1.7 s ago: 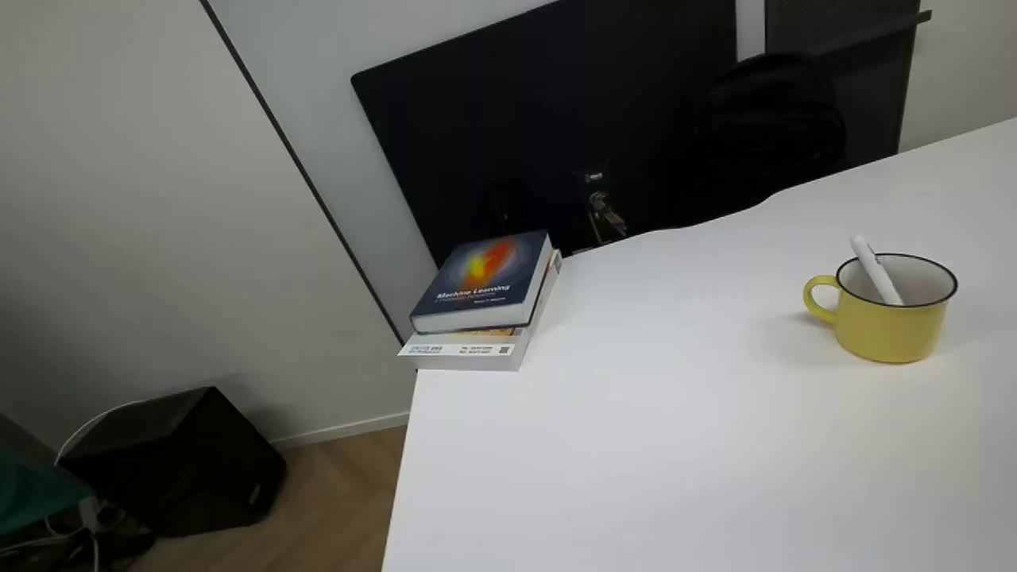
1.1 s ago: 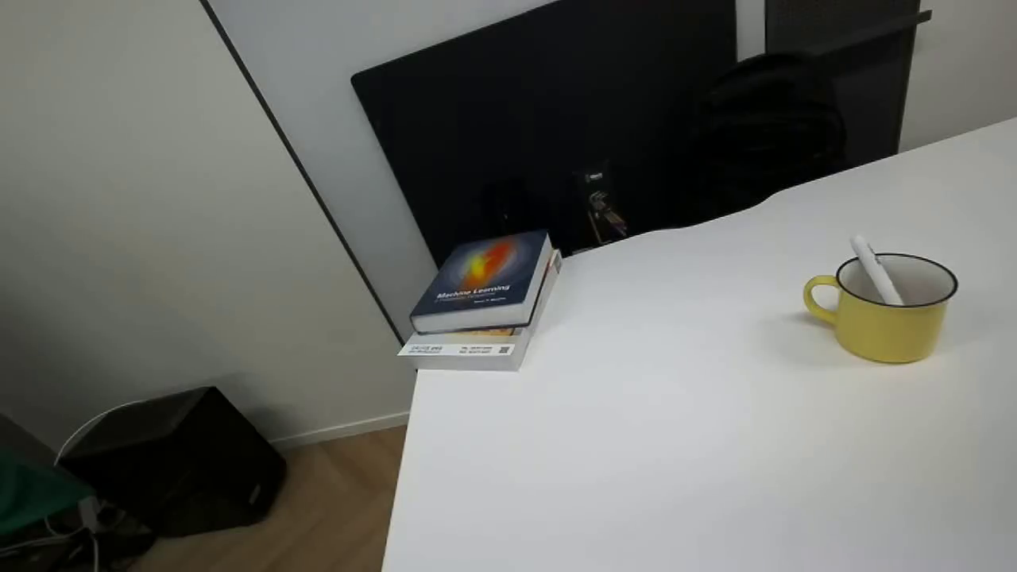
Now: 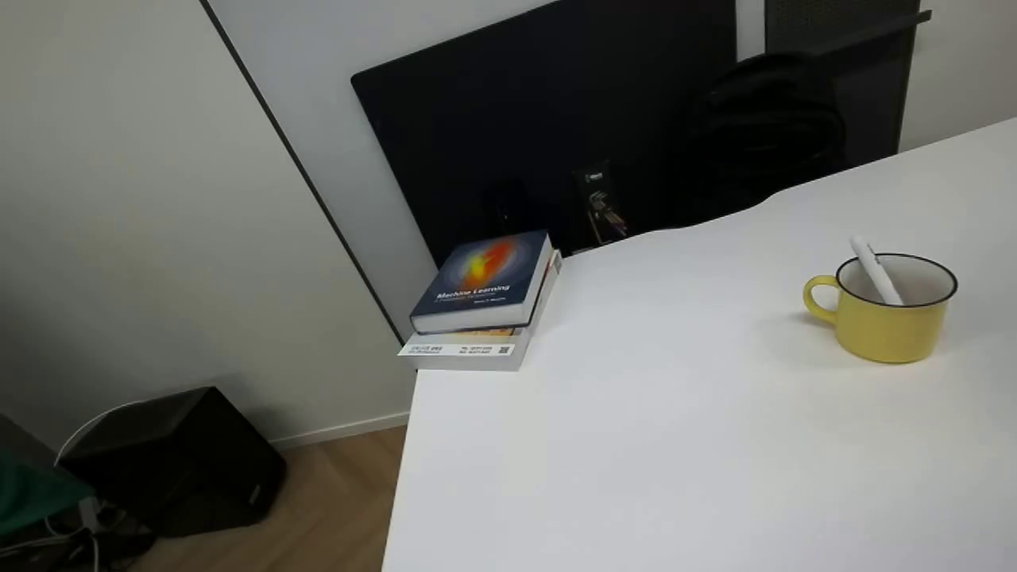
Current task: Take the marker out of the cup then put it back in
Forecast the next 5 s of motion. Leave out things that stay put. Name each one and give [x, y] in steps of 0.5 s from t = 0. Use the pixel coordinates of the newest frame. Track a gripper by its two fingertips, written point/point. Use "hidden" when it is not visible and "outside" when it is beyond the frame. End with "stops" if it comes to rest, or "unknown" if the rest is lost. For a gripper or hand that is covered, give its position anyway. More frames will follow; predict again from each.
white marker with purple cap: [887, 289] [887, 289] [887, 289] [887, 289] [887, 289] [887, 289] [887, 289] [888, 289] [909, 289] [908, 261] [933, 194]
gripper: outside outside outside/[1008, 170] [973, 190]/[909, 206] [912, 215]/[855, 229] [891, 232]/[837, 246] [889, 236]/[837, 250] [885, 247]/[851, 257] [893, 251]/[881, 255] [889, 232]/[878, 236] [893, 152]/[880, 156]

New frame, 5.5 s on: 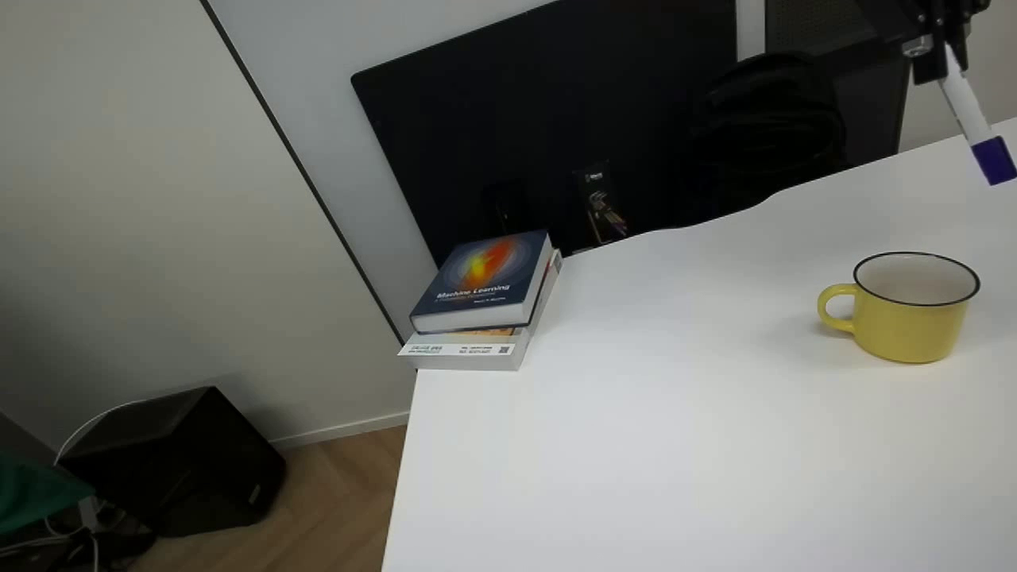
gripper: [945, 80]/[930, 85] outside outside outside outside outside outside outside outside outside outside

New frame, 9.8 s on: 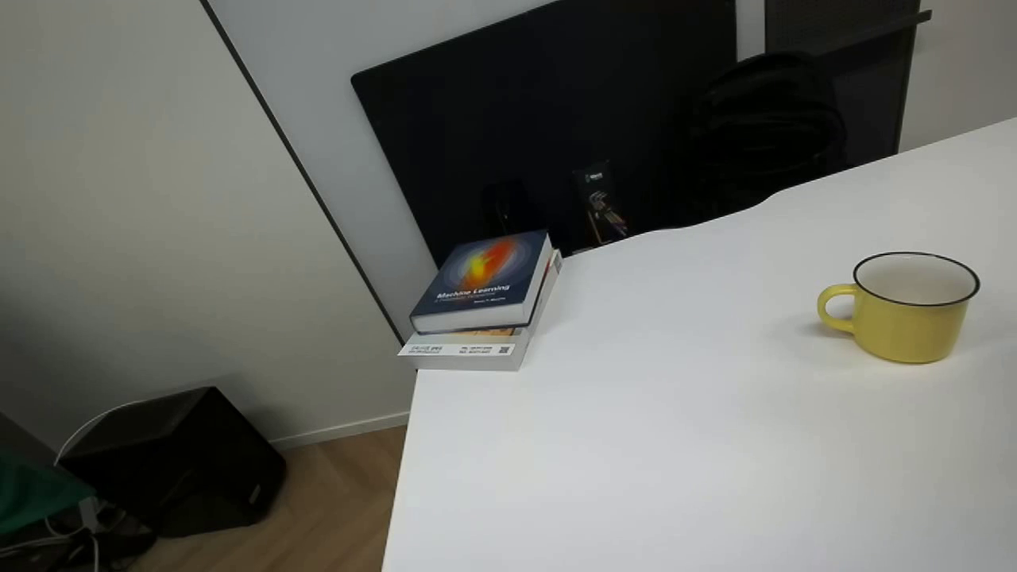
white marker with purple cap: hidden hidden [1015, 272] [1005, 260] [997, 241] [1007, 253] [979, 268] [946, 283] [921, 294] [917, 296] [913, 298]
gripper: outside outside outside outside outside/[1014, 266] outside outside/[993, 293] [987, 291]/[952, 291] [991, 292]/[926, 291] [999, 278]/[887, 279] [966, 204]/[869, 219]

